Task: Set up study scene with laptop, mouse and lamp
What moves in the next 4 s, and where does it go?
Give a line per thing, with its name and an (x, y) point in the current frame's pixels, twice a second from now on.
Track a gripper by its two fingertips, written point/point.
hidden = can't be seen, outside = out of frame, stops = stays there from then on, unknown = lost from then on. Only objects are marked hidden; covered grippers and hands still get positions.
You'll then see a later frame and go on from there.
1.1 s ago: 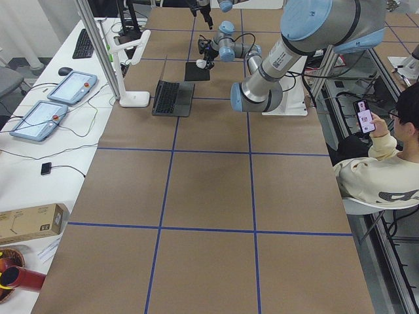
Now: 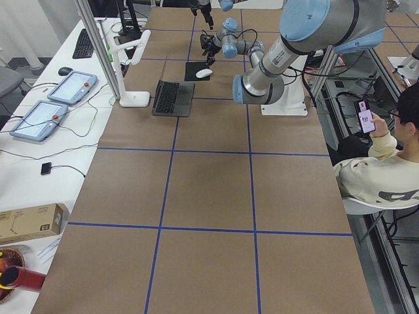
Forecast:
robot's left gripper: (205, 66)/(204, 56) (206, 72)/(206, 62) (206, 88)/(206, 78) (191, 106)/(192, 96) (176, 133)/(179, 122) (167, 160)/(172, 145) (153, 194)/(162, 176) (147, 218)/(158, 198) (151, 230)/(160, 208)
robot's right gripper: (213, 30)/(209, 24) (213, 31)/(208, 24) (211, 28)/(208, 21) (210, 25)/(207, 18) (209, 25)/(207, 18) (210, 26)/(207, 19) (208, 23)/(205, 17) (208, 17)/(205, 11) (210, 14)/(207, 9)

